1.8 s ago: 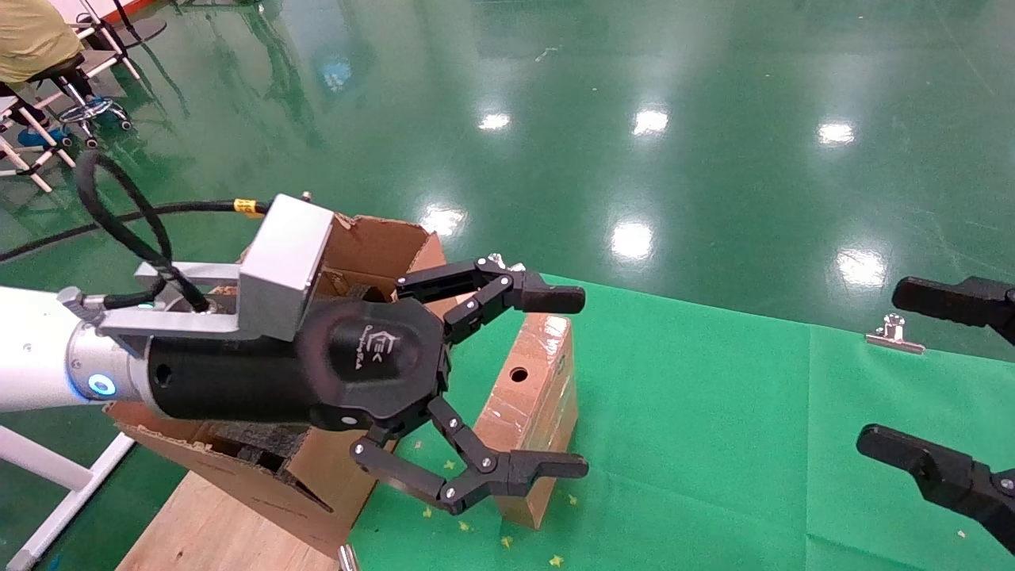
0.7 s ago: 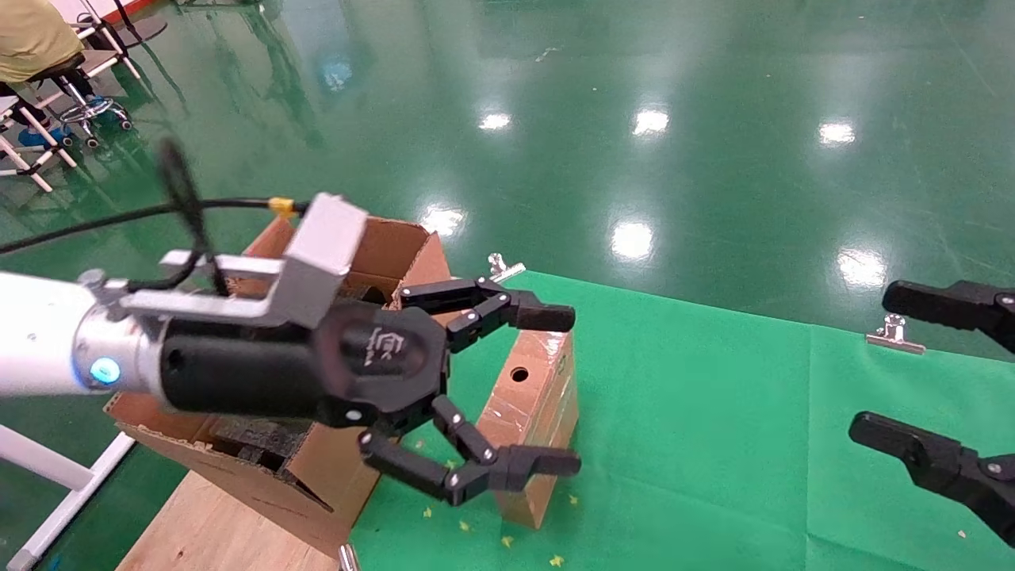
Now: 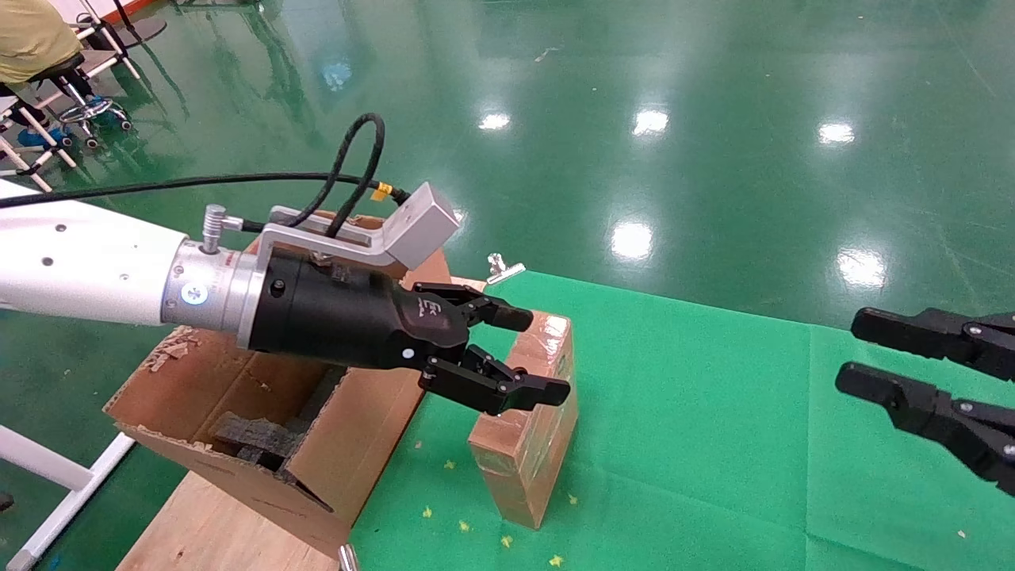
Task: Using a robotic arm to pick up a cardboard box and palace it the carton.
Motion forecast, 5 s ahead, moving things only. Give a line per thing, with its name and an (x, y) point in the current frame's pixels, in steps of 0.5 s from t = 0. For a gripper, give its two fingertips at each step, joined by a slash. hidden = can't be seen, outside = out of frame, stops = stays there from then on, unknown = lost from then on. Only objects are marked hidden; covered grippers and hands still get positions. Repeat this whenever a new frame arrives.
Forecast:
small taped cardboard box: (528, 417) (528, 417) (528, 417) (528, 417) (528, 417) (534, 430) (546, 329) (394, 247) (235, 210) (216, 291) (216, 308)
robot's left gripper: (561, 417)/(538, 348) (561, 393)/(525, 343) (566, 417)/(523, 371) (564, 433)/(523, 385) (564, 430)/(527, 387) (560, 424)/(538, 398) (552, 321)/(540, 309) (380, 108)/(368, 100) (240, 194)/(229, 188) (223, 270)/(212, 265) (214, 289)/(204, 285)

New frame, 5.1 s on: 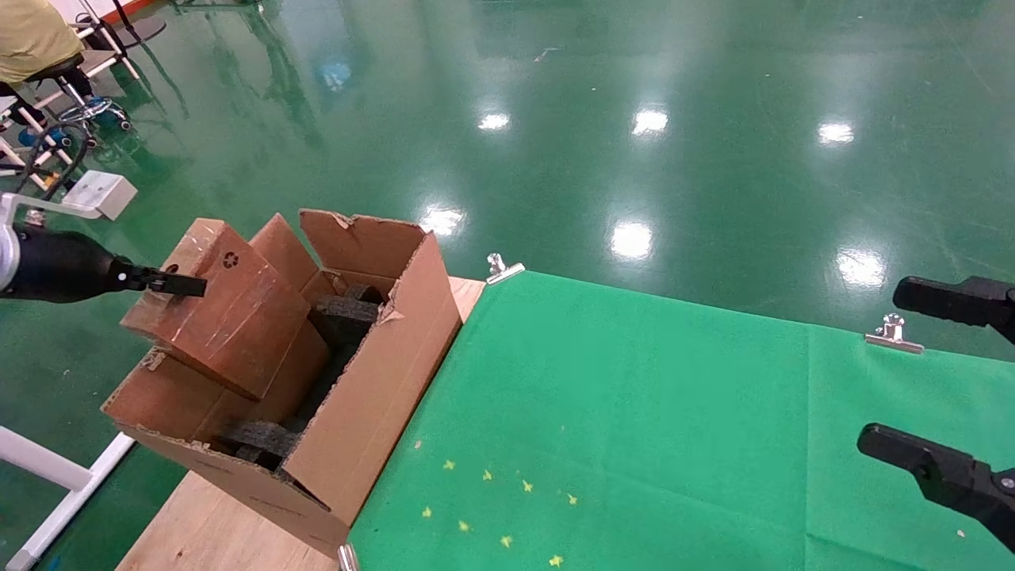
small taped cardboard box: (216, 309) (232, 316) (238, 343) (246, 359) (262, 370) (271, 380) (273, 382) (304, 403) stops
robot's left gripper: (214, 291)/(203, 287) (228, 306)/(219, 302) (233, 327)/(225, 323) (247, 345)/(239, 341) (268, 361)/(260, 357) (281, 376)/(273, 372) (283, 377)/(273, 372) (287, 362)/(263, 351) (327, 266)/(288, 256) (395, 155)/(361, 162) (424, 159)/(391, 160)

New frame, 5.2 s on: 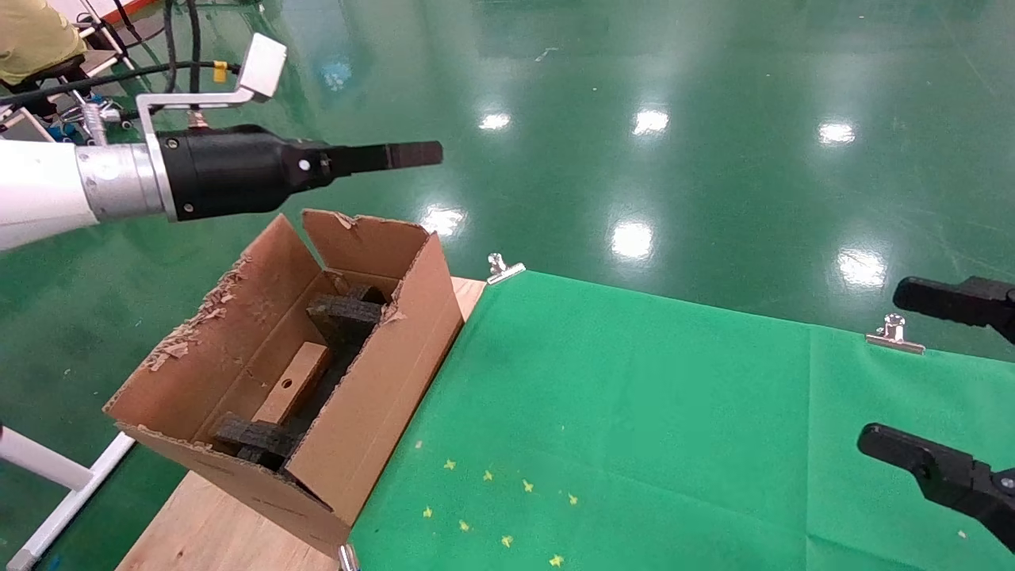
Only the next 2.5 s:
robot's left gripper: (445, 171)/(413, 163) (497, 220)/(469, 185) (542, 307)/(524, 233) (576, 461)/(576, 326) (582, 534)/(591, 372) (581, 516)/(588, 361)

